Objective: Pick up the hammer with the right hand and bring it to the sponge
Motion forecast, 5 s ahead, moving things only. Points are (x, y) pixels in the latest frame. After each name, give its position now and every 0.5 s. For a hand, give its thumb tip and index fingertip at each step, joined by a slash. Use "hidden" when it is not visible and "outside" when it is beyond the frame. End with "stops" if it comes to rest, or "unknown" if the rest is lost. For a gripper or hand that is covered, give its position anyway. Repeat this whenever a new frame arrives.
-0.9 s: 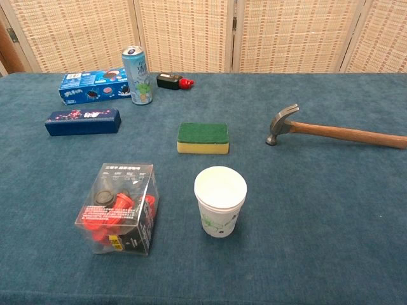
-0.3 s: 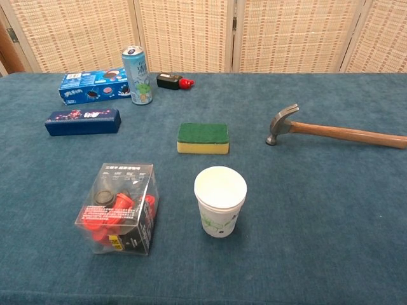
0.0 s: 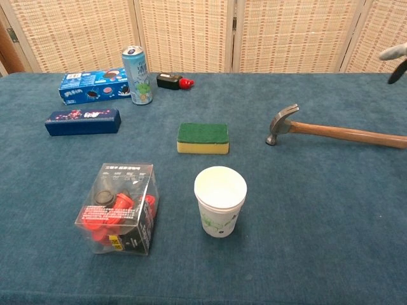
claw hammer with wooden handle: (333, 131) (333, 131) (333, 131) (333, 131) (333, 131) (334, 130) (336, 127) (339, 112) (323, 102) (302, 102) (284, 107)
right robot hand: (406, 103)/(380, 57) (335, 133)/(312, 95) (308, 138)/(293, 121) (303, 136)/(292, 126) (301, 135)/(292, 132) (300, 133)/(292, 137) (300, 130)/(294, 137) (303, 117)/(297, 124) (286, 107)/(280, 116) (262, 107)/(257, 116) (244, 112)/(238, 121)

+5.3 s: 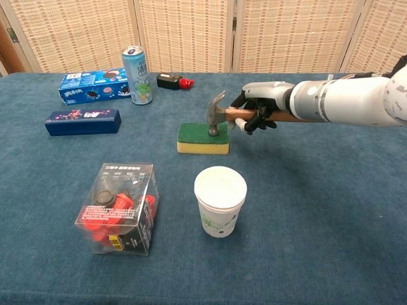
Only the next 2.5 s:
claw hammer with wooden handle: (278, 115) (284, 107) (283, 115) (285, 118) (308, 109) (325, 108)
right robot hand: (237, 120)/(231, 128) (239, 111)/(233, 120) (238, 119)/(233, 129) (241, 122)/(236, 131) (260, 110)/(255, 119) (285, 110)/(280, 104)

